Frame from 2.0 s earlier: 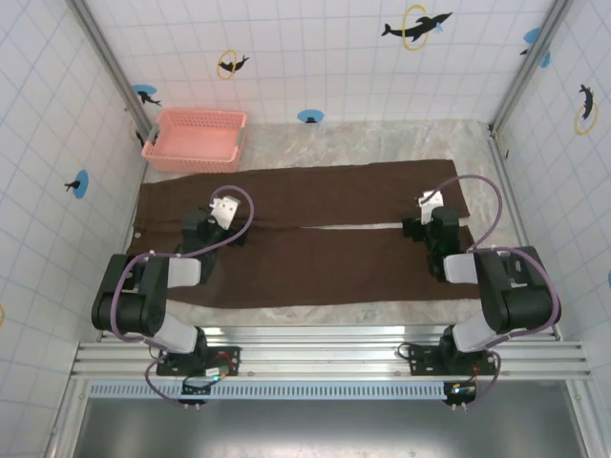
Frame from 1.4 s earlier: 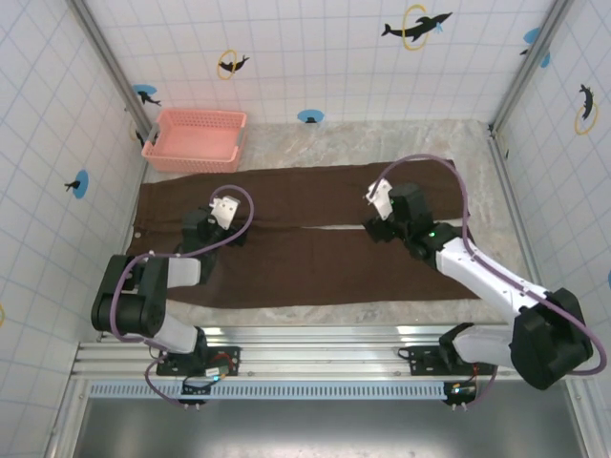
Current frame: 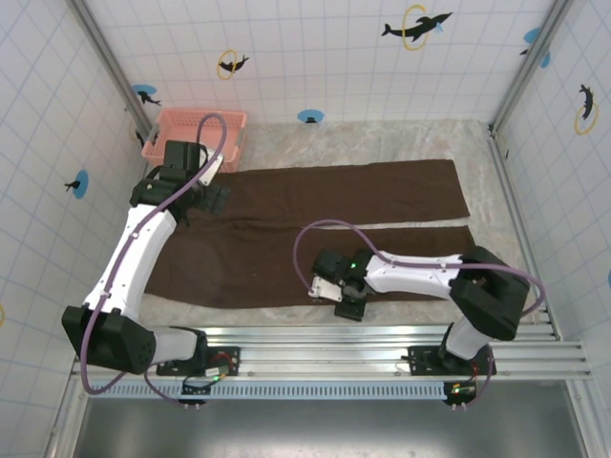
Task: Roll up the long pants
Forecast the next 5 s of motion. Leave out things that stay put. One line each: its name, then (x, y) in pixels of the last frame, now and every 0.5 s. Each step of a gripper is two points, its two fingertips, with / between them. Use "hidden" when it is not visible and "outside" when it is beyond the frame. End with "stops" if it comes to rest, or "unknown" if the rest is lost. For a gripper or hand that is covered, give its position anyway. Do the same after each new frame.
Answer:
brown long pants: (302, 236) (302, 235) (304, 226) (304, 224) (304, 221) (304, 219) (304, 213) (303, 211) stops
robot's left gripper: (185, 180)/(219, 196) (183, 180)/(218, 196) (197, 217)/(225, 241) (220, 236)/(240, 264) (234, 247)/(250, 272) (233, 252)/(233, 252) (221, 181)/(222, 182) (221, 177)/(222, 177) (214, 177)/(222, 182) (198, 149)/(225, 163) (197, 154)/(227, 171)
robot's right gripper: (347, 315)/(351, 293) (348, 294)/(348, 294) (334, 230)/(334, 229) (330, 214)/(330, 213) (331, 203)/(332, 202) (333, 201)/(334, 200) (341, 197)/(342, 197) (332, 178)/(333, 177) (337, 158)/(351, 152) (348, 184)/(363, 175) (342, 288)/(352, 276)

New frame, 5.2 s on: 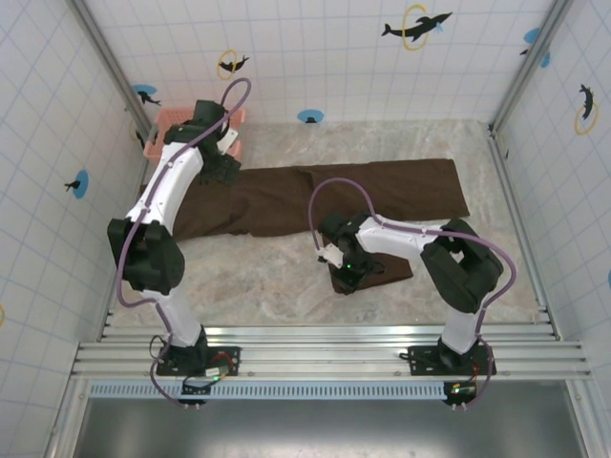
robot's left gripper: (197, 160)/(228, 175) (196, 165)/(227, 181) (196, 166)/(227, 182) (197, 165)/(228, 181) (197, 172)/(227, 188) (167, 188)/(199, 203) (140, 215)/(174, 227) (153, 228)/(166, 231) (139, 227)/(166, 231) (152, 233)/(159, 234) (155, 229)/(157, 229)
robot's right gripper: (345, 293)/(354, 282) (335, 293)/(345, 281) (350, 273)/(351, 273) (425, 169)/(426, 169) (450, 151)/(453, 150) (443, 154)/(460, 151) (426, 161)/(441, 159) (420, 160)/(435, 158) (409, 157)/(424, 155) (393, 161)/(407, 157) (392, 162)/(407, 158)

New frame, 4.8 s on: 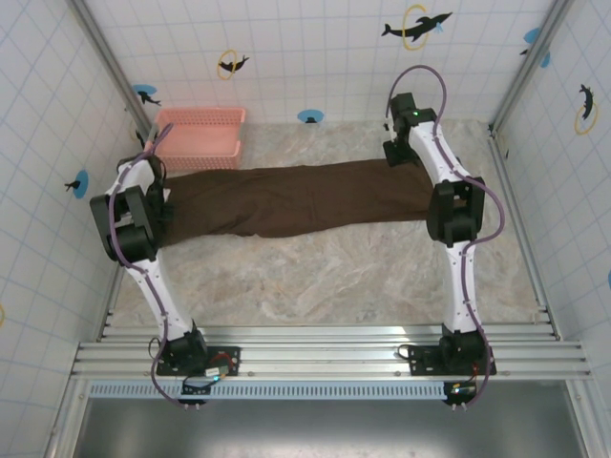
brown long pants: (297, 199) (297, 199) (296, 198) (296, 198) (296, 198) (296, 198) (296, 198) (296, 198) (319, 204) (342, 211) (364, 218)
robot's left gripper: (155, 232)/(156, 232) (149, 217)/(150, 217) (138, 176)/(140, 176) (149, 191)/(154, 191) (139, 192)/(170, 191) (178, 171)/(211, 177) (245, 192)/(275, 197) (255, 196)/(284, 200) (267, 197)/(295, 199) (314, 202)/(342, 200) (370, 212)/(395, 204)
robot's right gripper: (392, 162)/(407, 158) (393, 163)/(407, 159) (400, 180)/(414, 176) (417, 178)/(433, 175) (452, 200)/(470, 206) (448, 209)/(466, 216) (459, 210)/(476, 219) (451, 198)/(466, 209) (447, 197)/(449, 198) (463, 155)/(466, 156) (455, 144)/(458, 145)

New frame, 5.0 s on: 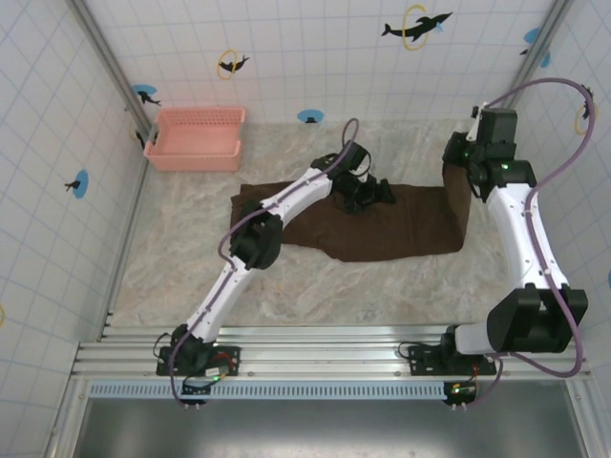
brown long pants: (364, 218) (348, 218) (332, 218) (319, 218) (313, 220) stops
robot's left gripper: (368, 211)/(393, 202) (223, 143)/(246, 124) (213, 212)/(240, 197) (206, 211)/(232, 197) (207, 211)/(233, 196) (204, 203)/(231, 192) (233, 205)/(261, 199) (195, 197)/(224, 183) (196, 211)/(224, 195) (192, 210)/(220, 194) (232, 186)/(264, 196)
robot's right gripper: (453, 143)/(456, 144) (379, 140)/(382, 140) (293, 158)/(296, 158) (254, 184)/(256, 183) (240, 237)/(250, 234) (285, 185)/(302, 184) (312, 194)/(329, 193) (261, 208)/(275, 207) (244, 211)/(257, 213) (217, 184)/(227, 188) (313, 173)/(325, 177)

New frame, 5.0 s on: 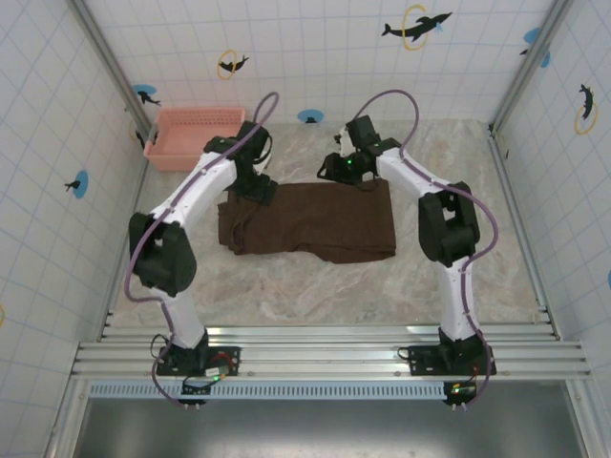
brown long pants: (310, 220) (310, 220) (310, 220) (302, 218) (305, 219) (318, 221) (335, 221) (349, 219) (356, 209) (349, 201) (346, 207)
robot's left gripper: (234, 188)/(266, 199) (238, 189)/(266, 204) (245, 189)/(267, 209) (220, 190)/(242, 210) (198, 194)/(221, 215) (176, 187)/(204, 205) (268, 209)/(298, 221) (280, 212)/(309, 222) (284, 195)/(313, 199) (286, 186)/(315, 185) (295, 176)/(322, 171)
robot's right gripper: (317, 175)/(330, 178) (321, 211)/(334, 211) (320, 223)/(333, 223) (325, 221)/(338, 221) (330, 222)/(342, 223) (362, 223)/(375, 225) (388, 214)/(406, 217) (407, 208)/(425, 209) (424, 226)/(444, 228) (412, 223)/(425, 227) (385, 249)/(388, 249)

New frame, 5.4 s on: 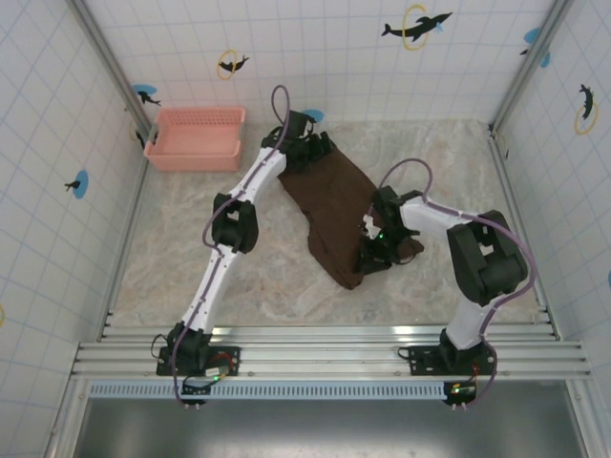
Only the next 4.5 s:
brown long pants: (344, 211) (341, 211) (338, 212) (334, 212) (328, 214) (321, 216) (317, 215) (316, 211) stops
robot's left gripper: (313, 163)/(335, 150) (326, 158)/(344, 143) (318, 151)/(331, 133) (309, 126)/(314, 103) (262, 172)/(285, 160) (242, 224)/(272, 227) (252, 226)/(279, 242) (246, 226)/(274, 244) (273, 234)/(296, 251) (278, 237)/(303, 249)
robot's right gripper: (355, 271)/(363, 273) (306, 264)/(320, 266) (371, 272)/(383, 257) (375, 281)/(382, 262) (362, 277)/(364, 272) (331, 283)/(332, 281) (310, 273)/(311, 272) (308, 248)/(309, 247) (313, 244)/(315, 243) (315, 238)/(321, 237)

